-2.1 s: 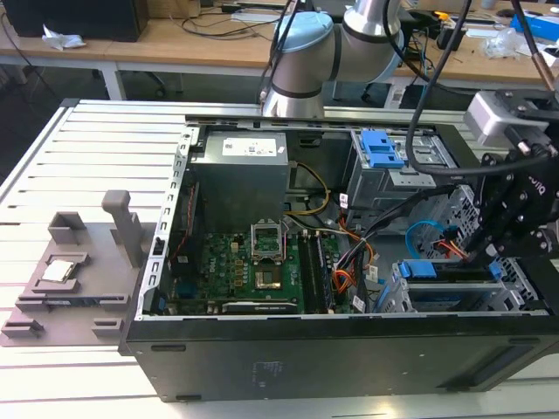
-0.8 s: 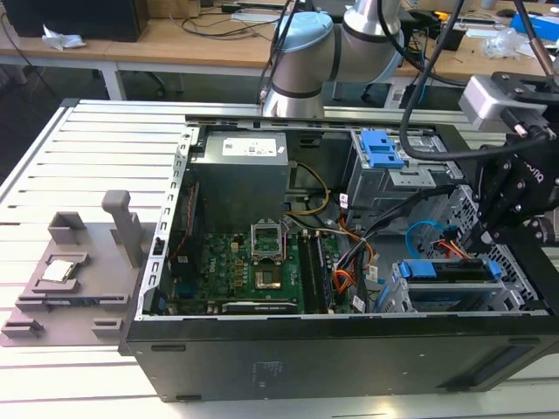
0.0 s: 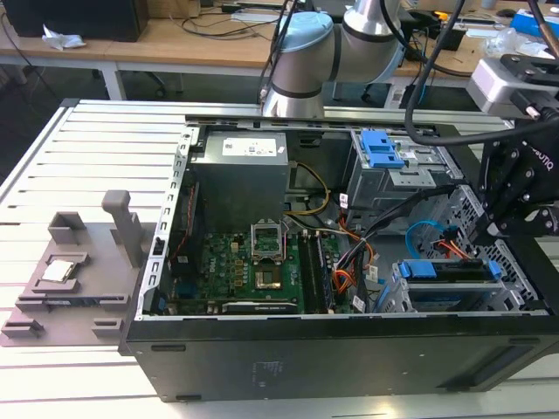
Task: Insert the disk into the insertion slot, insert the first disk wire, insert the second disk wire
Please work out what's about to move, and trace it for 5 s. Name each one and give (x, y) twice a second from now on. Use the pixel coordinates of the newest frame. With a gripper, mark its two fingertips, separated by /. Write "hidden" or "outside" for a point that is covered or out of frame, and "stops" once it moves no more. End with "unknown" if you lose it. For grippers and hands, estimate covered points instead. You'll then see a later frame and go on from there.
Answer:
gripper: (480, 237)/(480, 238) (480, 237)/(480, 237) (480, 236)/(481, 236) (478, 236)/(479, 236) (475, 235)/(476, 236) (472, 231)/(472, 231) (471, 230)/(471, 231) (470, 230)/(471, 231) (466, 221)/(475, 240) (465, 222)/(476, 241) (457, 218)/(468, 237)

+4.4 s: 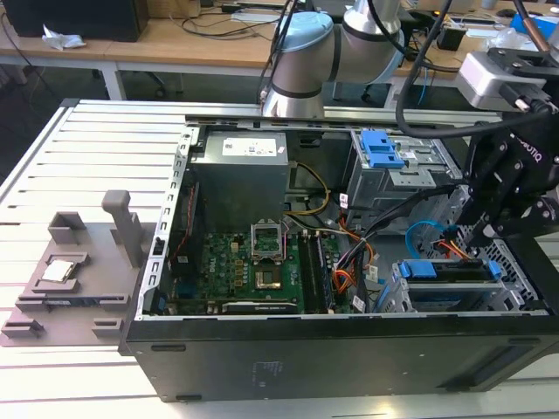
gripper: (466, 222)/(477, 241) (459, 219)/(471, 237) (450, 219)/(462, 238) (442, 222)/(454, 241) (443, 223)/(453, 239) (446, 229)/(449, 234) (447, 232)/(450, 236) (452, 242)/(455, 247) (450, 250)/(453, 255) (453, 253)/(456, 258) (454, 252)/(456, 257)

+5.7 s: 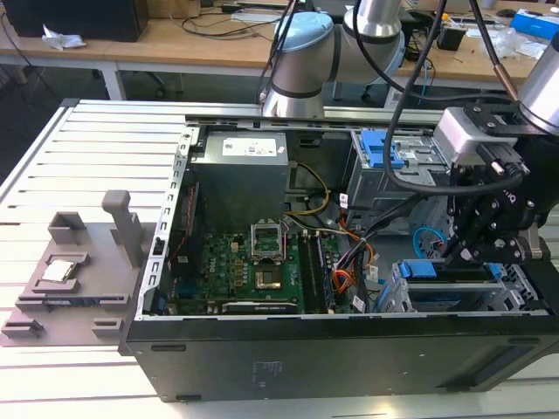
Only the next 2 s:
gripper: (453, 255)/(455, 259) (451, 257)/(454, 262) (451, 257)/(454, 262) (454, 248)/(460, 259) (470, 234)/(471, 234)

